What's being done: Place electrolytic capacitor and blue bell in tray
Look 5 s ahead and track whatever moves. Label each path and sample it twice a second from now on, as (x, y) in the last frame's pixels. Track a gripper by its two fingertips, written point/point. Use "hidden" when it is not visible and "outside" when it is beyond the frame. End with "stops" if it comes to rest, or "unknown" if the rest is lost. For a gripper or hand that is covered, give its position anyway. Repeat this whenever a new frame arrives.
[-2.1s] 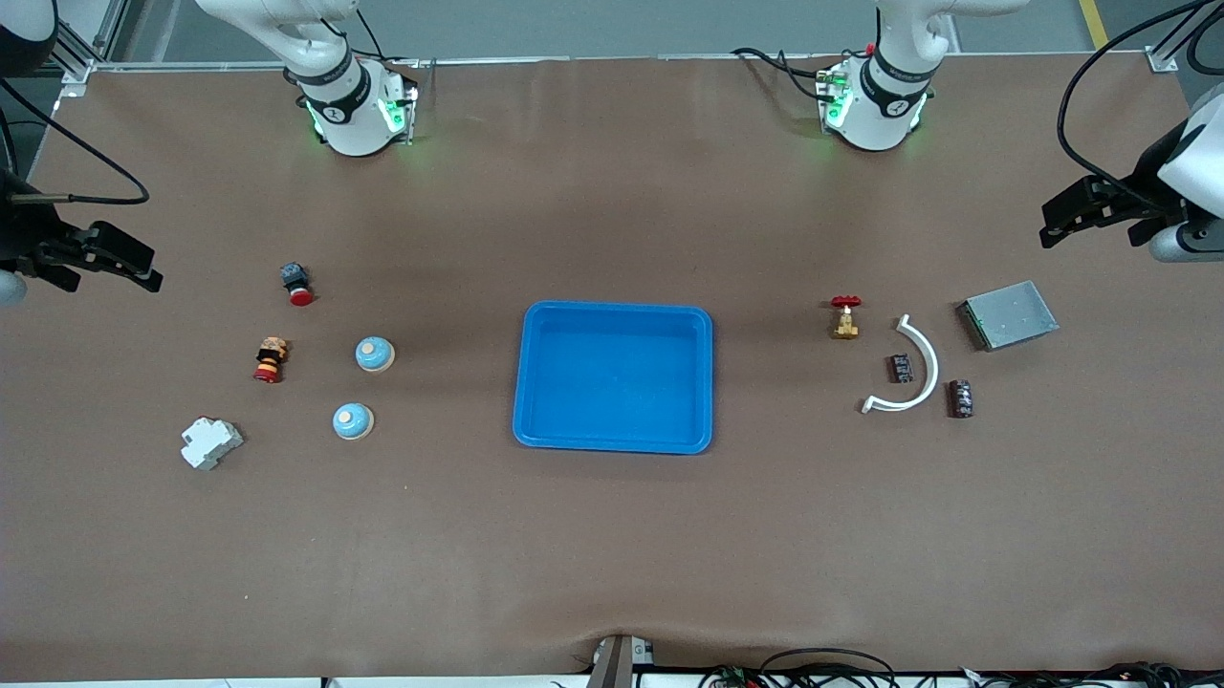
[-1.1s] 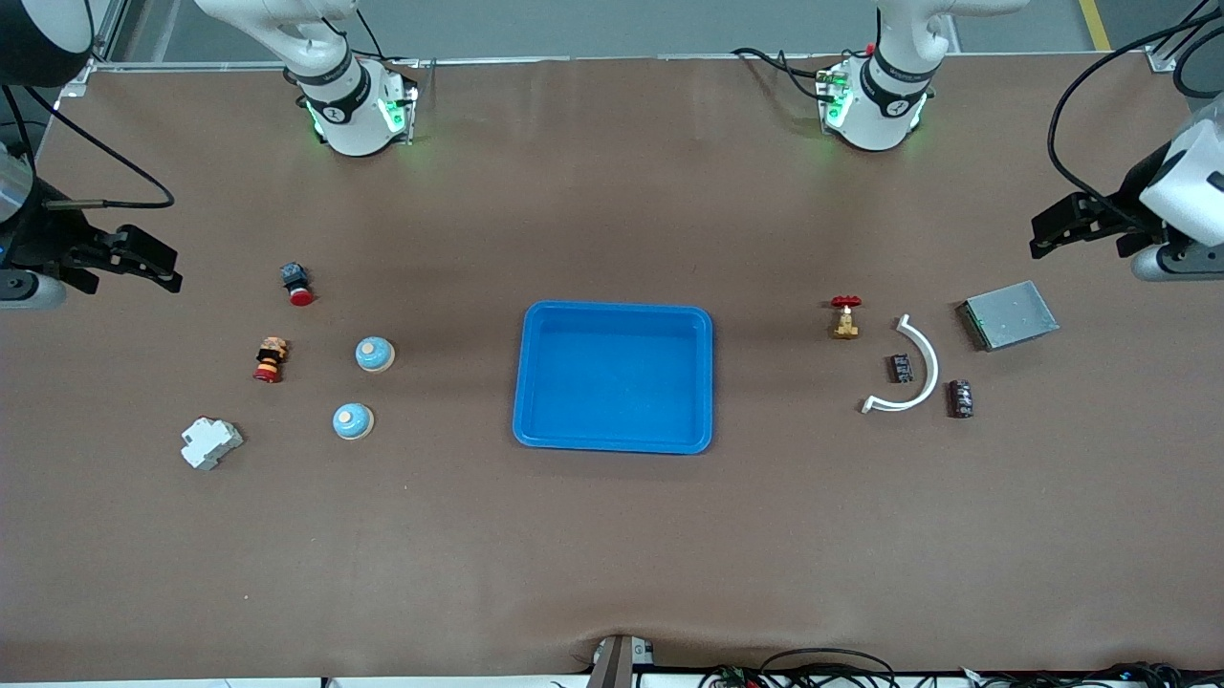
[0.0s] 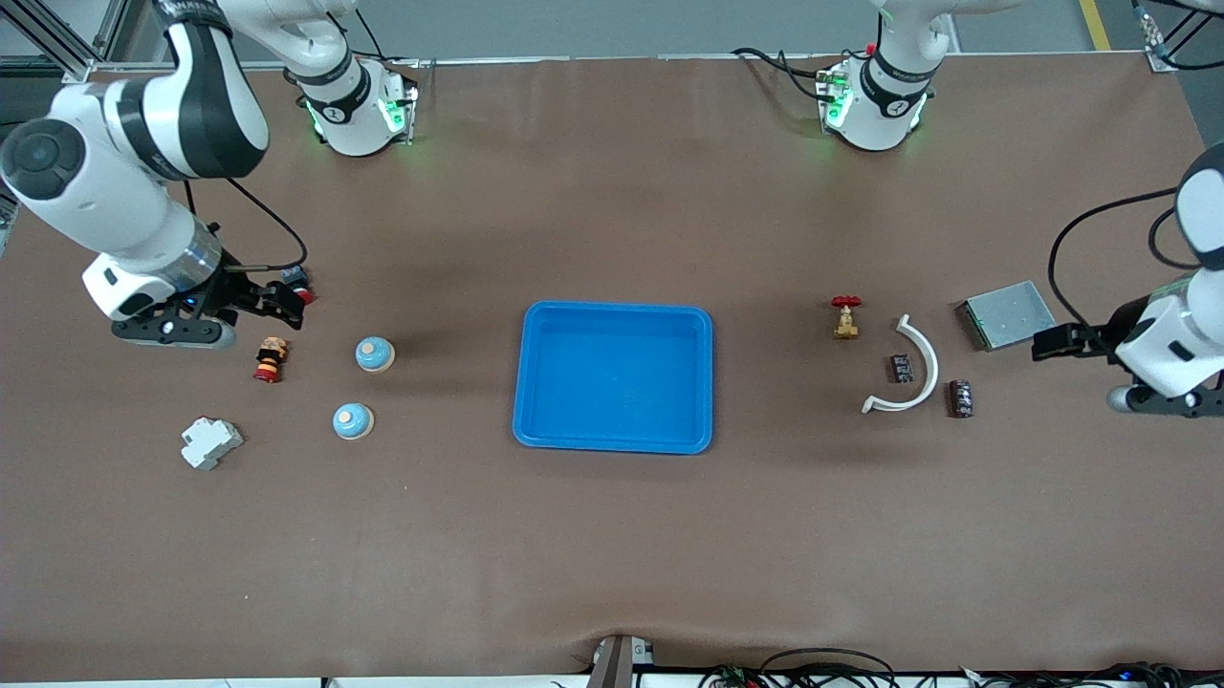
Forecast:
blue bell: (375, 354) (375, 354) (375, 354) (375, 354) (375, 354) (375, 354) (375, 354) (375, 354) (375, 354) (397, 348) (437, 341)
robot's left gripper: (1037, 355)/(1106, 357) (997, 390)/(1059, 393) (967, 400)/(1025, 403) (956, 414)/(1011, 414) (945, 419)/(998, 412) (936, 408)/(987, 401) (944, 405)/(993, 397) (942, 402)/(991, 394) (946, 399)/(978, 394) (953, 399)/(971, 396) (971, 406)/(990, 402)
robot's right gripper: (237, 321)/(297, 324) (285, 337)/(338, 343) (314, 352)/(363, 357) (335, 354)/(381, 359) (344, 353)/(390, 356) (357, 351)/(402, 355) (353, 359)/(398, 364) (355, 360)/(397, 364) (361, 362)/(392, 365) (374, 357)/(405, 360) (421, 339)/(453, 346)

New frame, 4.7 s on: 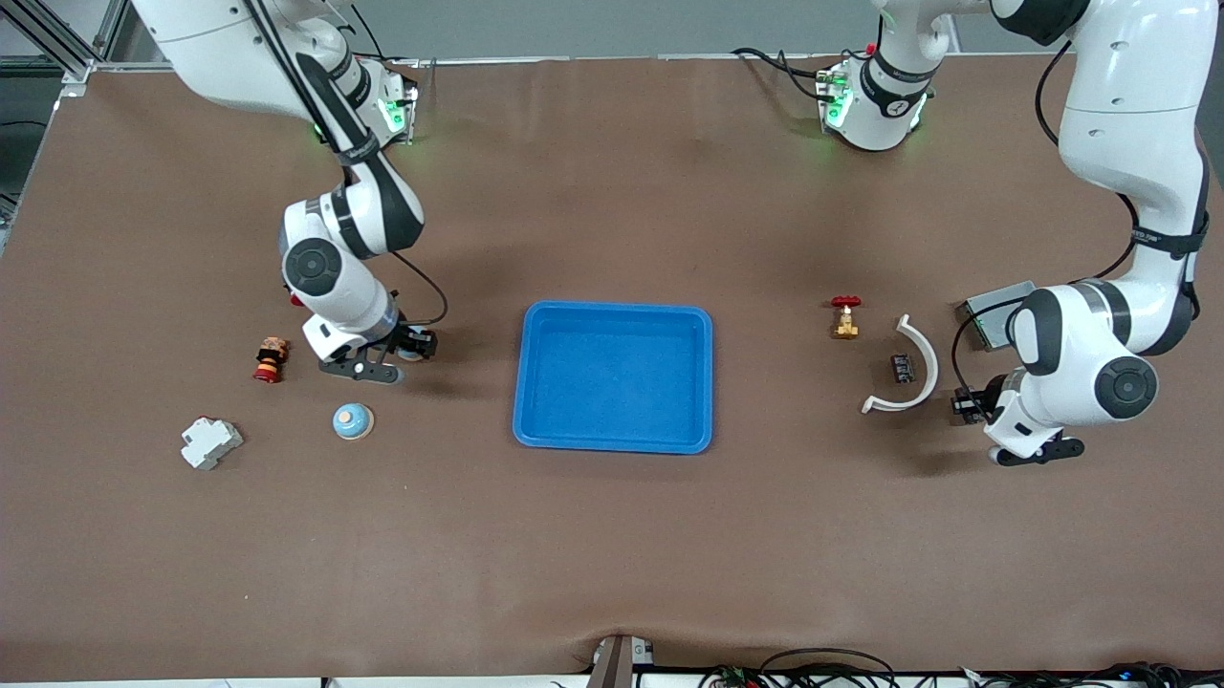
blue bell: (413, 344) (455, 338) (504, 337) (547, 338) (559, 346) (567, 352) stops
black cylindrical electrolytic capacitor: (966, 405) (977, 405) (888, 395) (796, 383) (690, 361) (641, 352) hidden hidden hidden hidden hidden
robot's left gripper: (958, 404)/(976, 401) (969, 405)/(989, 401) (903, 405)/(922, 395) (794, 382)/(811, 369) (683, 350)/(699, 338) (649, 352)/(665, 341) (652, 346)/(667, 336) (662, 346)/(676, 335) (662, 345)/(676, 335) (659, 341)/(674, 332) (653, 350)/(687, 328)
robot's right gripper: (393, 349)/(424, 354) (435, 337)/(467, 346) (488, 327)/(519, 340) (525, 330)/(554, 345) (538, 336)/(567, 352) (542, 348)/(570, 364) (545, 349)/(572, 365) (551, 349)/(578, 365) (548, 348)/(582, 369) (544, 349)/(585, 374) (519, 349)/(564, 371)

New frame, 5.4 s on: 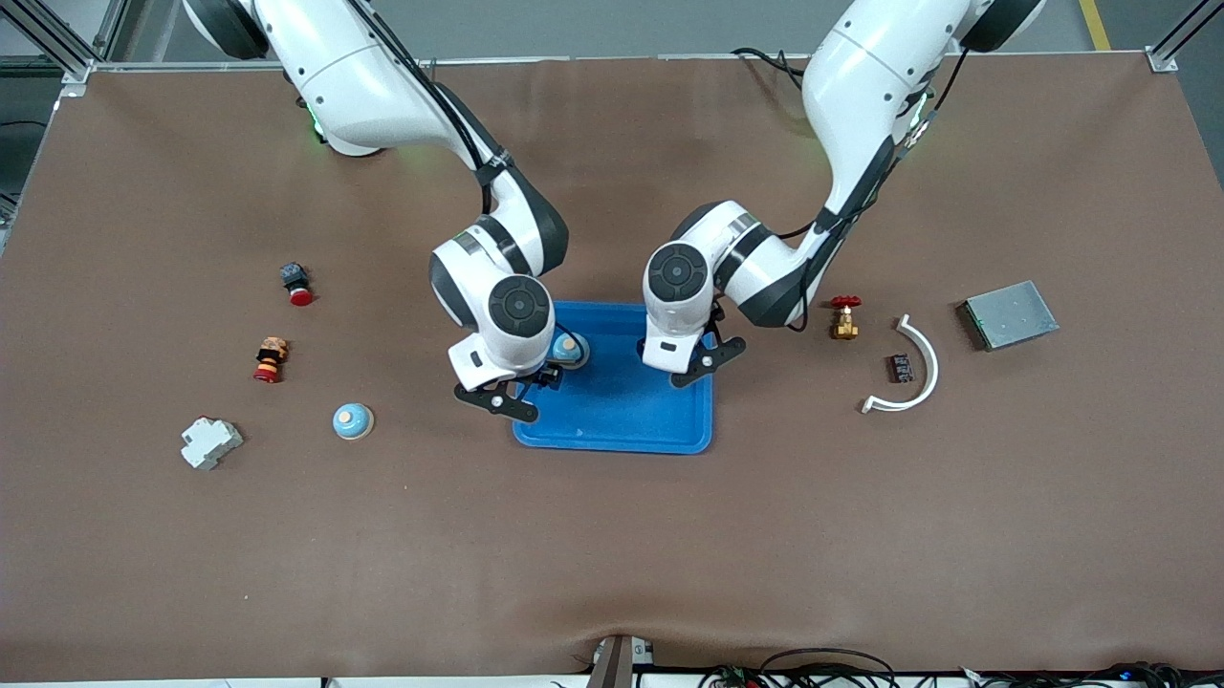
blue bell: (352, 420) (352, 420) (352, 420) (352, 420) (352, 420) (352, 420) (352, 420) (368, 419) (387, 417) (407, 415) (485, 396)
robot's left gripper: (659, 354)/(702, 329) (685, 350)/(735, 329) (761, 352)/(819, 339) (848, 343)/(909, 341) (882, 355)/(940, 356) (879, 362)/(932, 363) (869, 370)/(919, 370) (871, 371)/(920, 371) (869, 370)/(917, 370) (868, 371)/(916, 370) (878, 372)/(900, 372)
robot's right gripper: (488, 366)/(538, 382) (421, 388)/(476, 400) (358, 407)/(416, 411) (306, 438)/(364, 436) (307, 435)/(361, 432) (316, 425)/(367, 424) (320, 425)/(369, 424) (329, 425)/(373, 424) (336, 427)/(368, 425) (384, 416)/(416, 417) (474, 393)/(506, 402)

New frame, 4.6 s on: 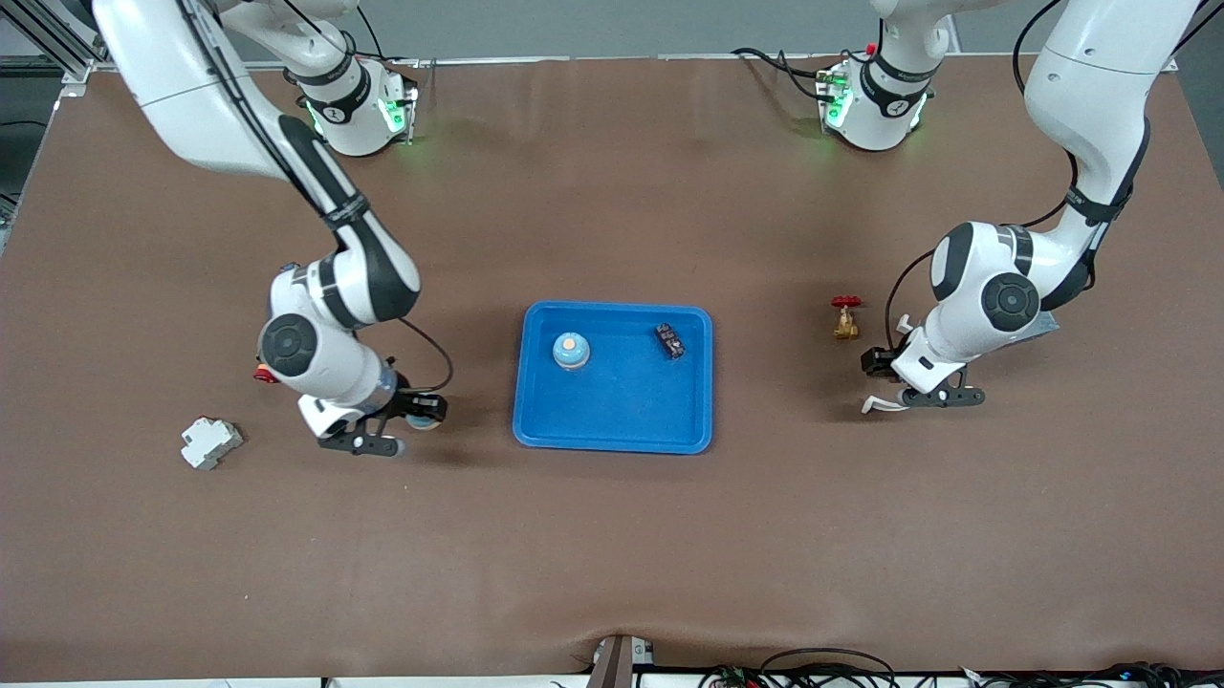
blue bell: (423, 413) (511, 390) (539, 391) (555, 396) stops
small black capacitor: hidden hidden (884, 376) (861, 379) (799, 378) (728, 380) (683, 382) (666, 384) (664, 388) (665, 392) hidden
robot's left gripper: (870, 371)/(912, 370) (880, 372)/(898, 372) (882, 381)/(899, 380) (867, 387)/(885, 384) (808, 382)/(827, 375) (735, 380)/(751, 369) (688, 381)/(704, 371) (679, 383)/(694, 372) (675, 386)/(689, 375) (678, 390)/(692, 379) (665, 398)/(700, 371)
robot's right gripper: (409, 412)/(441, 415) (495, 385)/(527, 396) (527, 384)/(557, 399) (542, 389)/(571, 405) (539, 395)/(567, 412) (543, 398)/(570, 415) (546, 398)/(574, 415) (536, 395)/(578, 419) (522, 394)/(565, 420) (483, 404)/(529, 429) (382, 430)/(438, 447)

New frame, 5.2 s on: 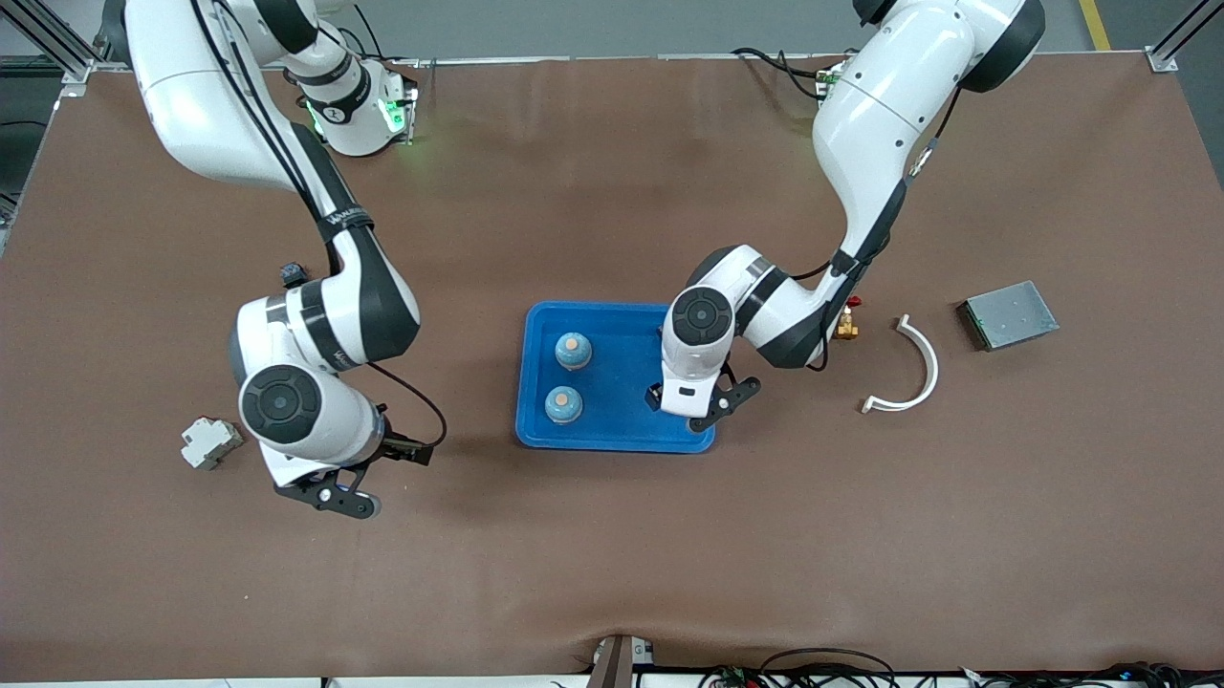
robot's left gripper: (664, 401)/(705, 372) (670, 401)/(713, 373) (731, 391)/(784, 367) (849, 391)/(910, 376) (958, 378)/(1023, 376) (991, 329)/(1061, 327) (1006, 306)/(1085, 304) (1014, 307)/(1094, 305) (974, 306)/(1054, 308) stops
robot's right gripper: (358, 438)/(415, 454) (291, 455)/(353, 462) (191, 468)/(261, 465) (125, 412)/(200, 408) (98, 370)/(172, 368) (99, 332)/(174, 332) (114, 306)/(188, 307) (116, 294)/(190, 295) (107, 281)/(182, 282) stops

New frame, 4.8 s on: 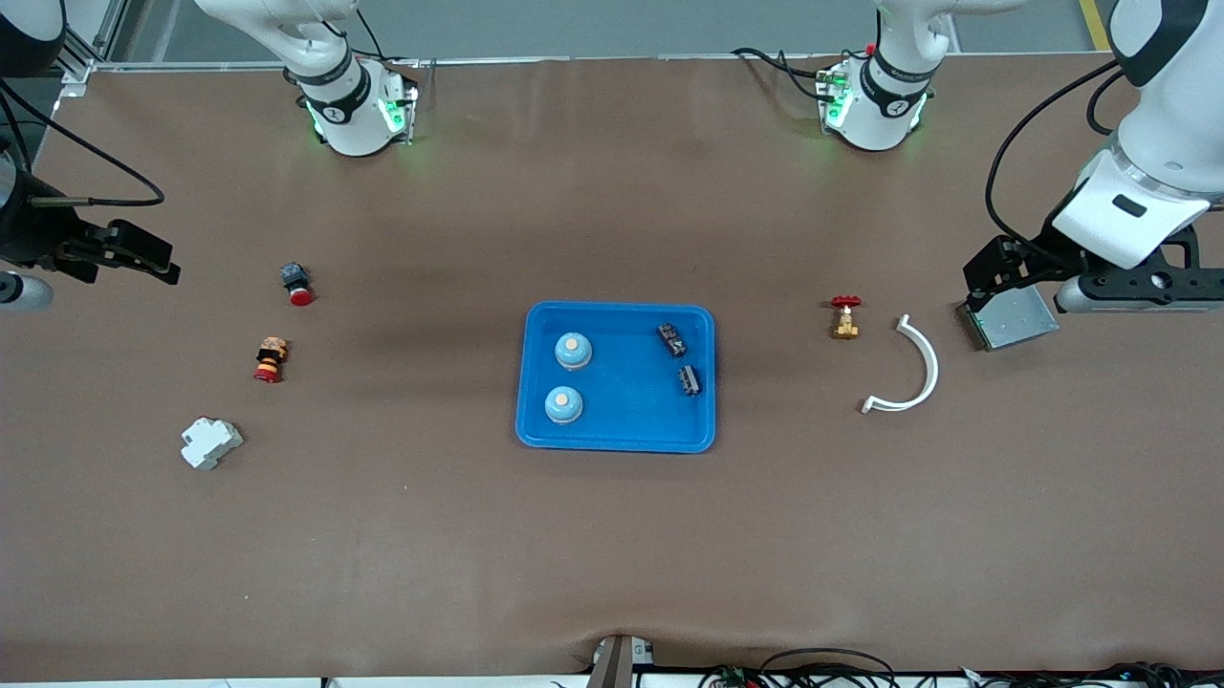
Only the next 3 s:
robot's left gripper: (974, 307)/(1053, 308) (990, 309)/(1072, 309) (1054, 299)/(1143, 296) (1097, 303)/(1187, 300) (1086, 297)/(1173, 293) (1084, 297)/(1171, 292) (1067, 275)/(1151, 271)

